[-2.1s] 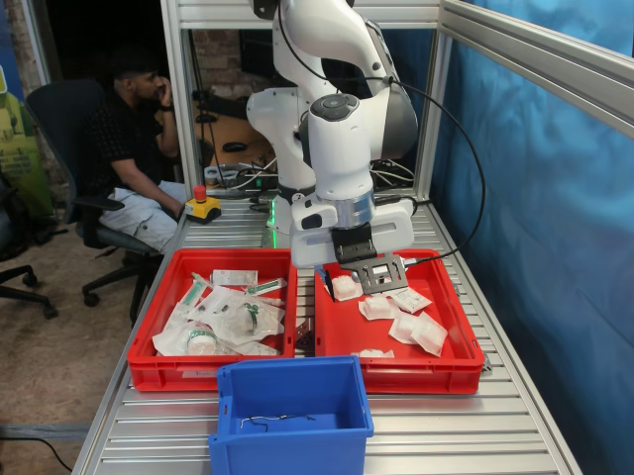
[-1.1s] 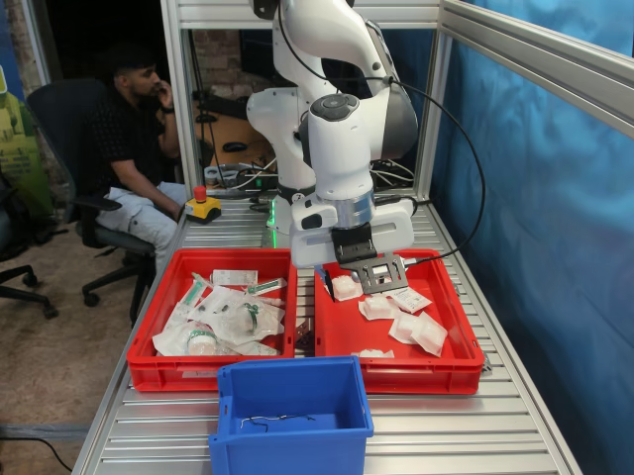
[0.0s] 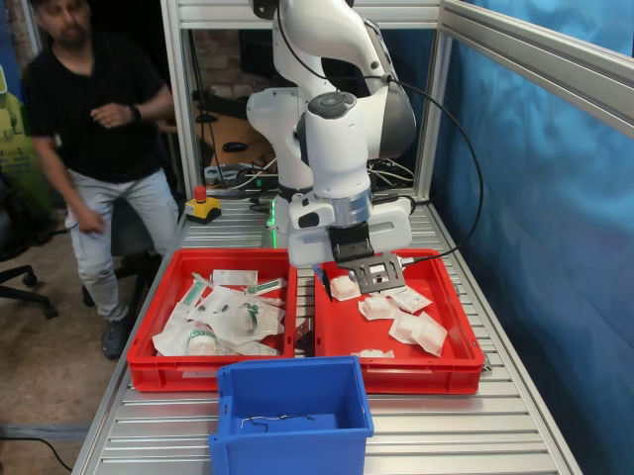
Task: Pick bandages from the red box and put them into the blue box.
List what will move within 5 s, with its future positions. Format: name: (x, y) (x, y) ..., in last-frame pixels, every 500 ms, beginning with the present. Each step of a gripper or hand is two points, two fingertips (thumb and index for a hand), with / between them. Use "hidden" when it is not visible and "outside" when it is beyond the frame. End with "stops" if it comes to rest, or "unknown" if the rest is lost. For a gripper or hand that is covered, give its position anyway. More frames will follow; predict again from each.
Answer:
hand on the left: (106, 224)/(101, 234) (43, 191)/(44, 202) (72, 164)/(69, 178) (73, 173)/(73, 185) (76, 175)/(76, 186) stops
hand on the right: (102, 108)/(91, 113) (127, 124)/(125, 146) (130, 148)/(137, 160) (128, 155)/(134, 169) stops
gripper: (330, 292)/(375, 284) (327, 280)/(374, 272) (336, 278)/(381, 270) (363, 279)/(404, 270) (368, 289)/(409, 279) (366, 297)/(407, 288) (357, 299)/(398, 291) (340, 302)/(381, 295) (324, 309)/(365, 304) (320, 315)/(362, 311) (329, 315)/(370, 309)

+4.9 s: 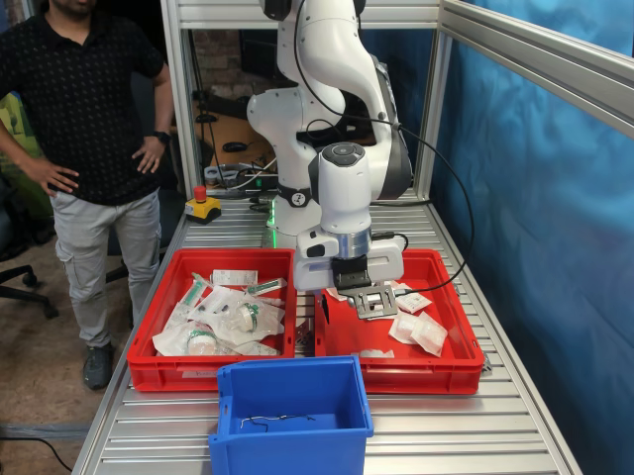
gripper: (328, 315)/(369, 310) (332, 314)/(373, 309) (336, 314)/(376, 308) (338, 314)/(378, 308) (342, 313)/(382, 306) (341, 321)/(381, 315) (336, 323)/(375, 318) (330, 324)/(370, 319) (328, 325)/(368, 320) (329, 325)/(368, 321) (331, 335)/(370, 330)

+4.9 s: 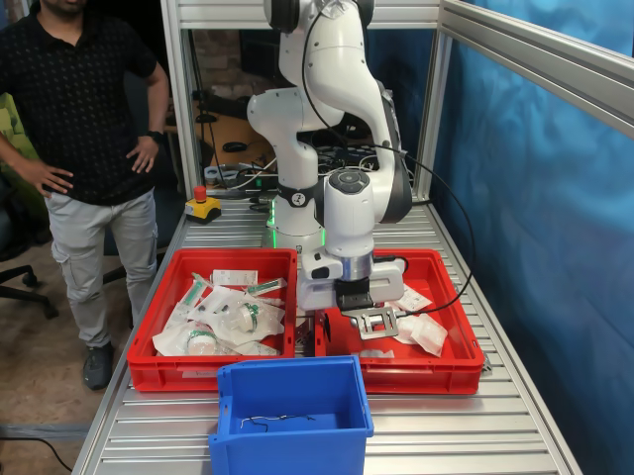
gripper: (330, 333)/(370, 329) (331, 338)/(371, 333) (329, 342)/(371, 338) (329, 347)/(371, 343) (329, 349)/(371, 344) (330, 352)/(372, 347) (330, 353)/(372, 348) (330, 354)/(372, 350) (330, 355)/(373, 351) (332, 357)/(374, 353) (340, 357)/(382, 352)

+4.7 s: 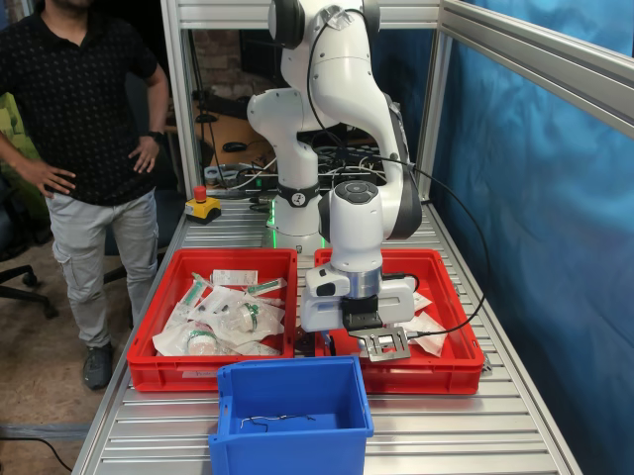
gripper: (335, 357)/(378, 353) (343, 357)/(385, 352) (347, 357)/(389, 351) (350, 357)/(392, 350) (351, 356)/(393, 350) (351, 357)/(393, 351) (349, 362)/(391, 356) (355, 367)/(397, 361) stops

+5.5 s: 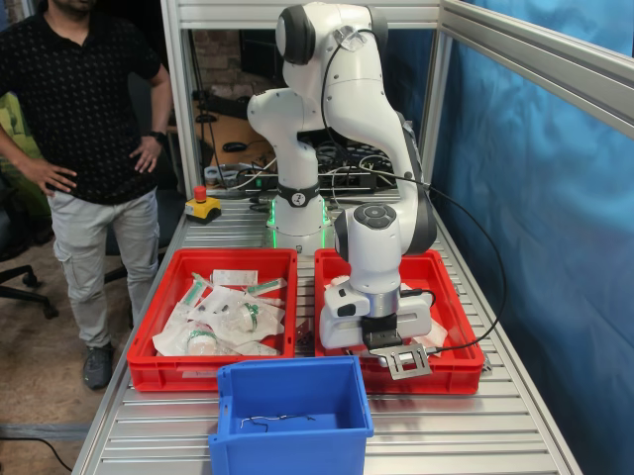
white wrapped bandage packet: (374, 360) (376, 360) (377, 360) (379, 352) (379, 331) (372, 290) (323, 276) (297, 286) (300, 330) (300, 356) (301, 369)
gripper: (355, 371)/(395, 365) (365, 369)/(389, 366) (374, 368)/(383, 366) (376, 361)/(385, 359) (380, 335)/(389, 333) (370, 287)/(379, 285) (316, 273)/(326, 272) (288, 284)/(299, 284) (296, 331)/(308, 331) (293, 359)/(304, 359) (296, 370)/(307, 370)

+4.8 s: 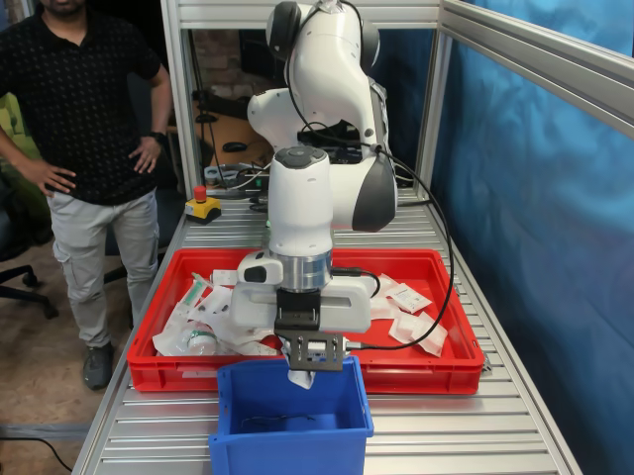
hand on the left: (76, 174)/(75, 186) (75, 174)/(75, 186) (75, 174)/(75, 186) (69, 147)/(70, 156) (52, 78)/(57, 82) (36, 9)/(44, 7) (17, 9)/(24, 11) (19, 21)/(30, 35) (29, 173)/(28, 186) (61, 229)/(54, 242) (108, 223)/(98, 235)
hand on the right: (129, 156)/(135, 170) (129, 156)/(135, 170) (129, 156)/(135, 170) (126, 157)/(132, 171) (119, 158)/(124, 172) (112, 158)/(116, 173) (90, 162)/(94, 178) (80, 159)/(87, 174) (75, 161)/(82, 176) (88, 157)/(94, 169) (113, 148)/(116, 157)
gripper: (295, 367)/(306, 367) (297, 371)/(308, 372) (298, 372)/(309, 372) (288, 371)/(320, 373) (279, 367)/(331, 369) (285, 318)/(337, 318) (289, 279)/(336, 277) (288, 275)/(332, 273) (289, 276)/(333, 273) (289, 277)/(332, 274) (280, 271)/(326, 268)

